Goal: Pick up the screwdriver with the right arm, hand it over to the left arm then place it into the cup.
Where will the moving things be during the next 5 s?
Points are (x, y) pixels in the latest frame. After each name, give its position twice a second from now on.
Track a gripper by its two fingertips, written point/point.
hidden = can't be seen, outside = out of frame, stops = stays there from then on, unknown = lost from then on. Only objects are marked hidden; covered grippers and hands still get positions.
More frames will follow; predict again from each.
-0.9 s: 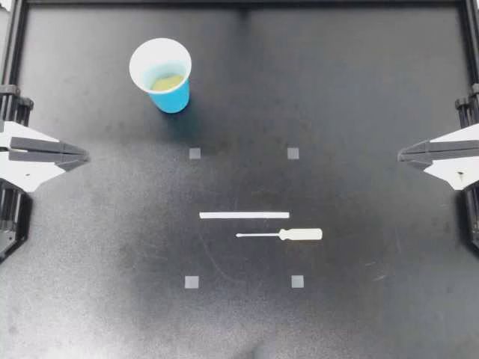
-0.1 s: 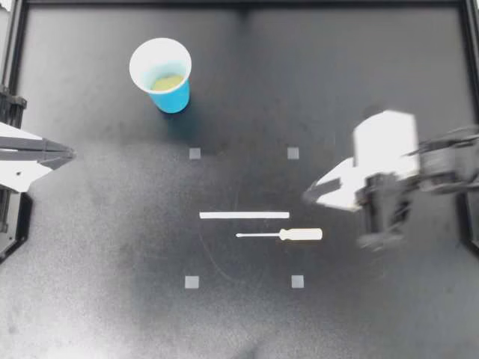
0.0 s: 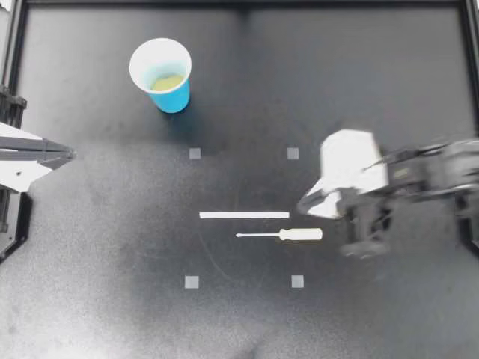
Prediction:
yellow-handled screwdriver: (286, 234) (286, 234) (286, 234) (285, 234) (279, 233) (272, 224) (262, 194) (219, 182) (209, 179) (209, 179) (200, 165)
robot's left gripper: (60, 154)/(60, 158) (62, 154)/(62, 158) (63, 154)/(62, 158) (63, 154)/(62, 158) (64, 155)/(64, 159) (113, 168)/(113, 174) (161, 147)/(159, 202) (187, 141)/(186, 198) (197, 149)/(196, 188) (196, 166)/(196, 168) (194, 168)/(194, 170)
robot's right gripper: (307, 208)/(307, 204) (292, 252)/(290, 213) (290, 253)/(288, 218) (289, 244)/(288, 226) (289, 238)/(288, 232) (273, 227)/(273, 220) (272, 197)/(271, 189) (231, 188)/(231, 179) (221, 186)/(221, 178) (221, 184)/(221, 176) (221, 201)/(223, 148)

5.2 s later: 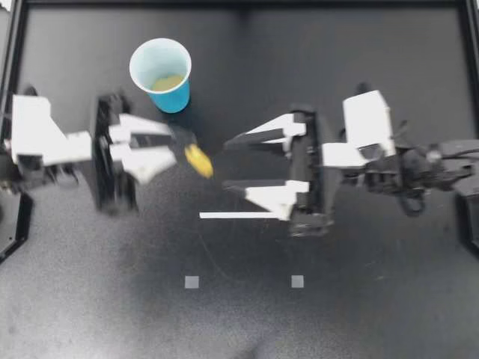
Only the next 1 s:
yellow-handled screwdriver: (194, 155) (172, 105) (150, 55)
robot's left gripper: (180, 137)/(180, 139) (129, 35)/(129, 37) (141, 38)/(142, 40)
robot's right gripper: (238, 192)/(239, 137) (274, 183)/(274, 127) (274, 183)/(273, 127)

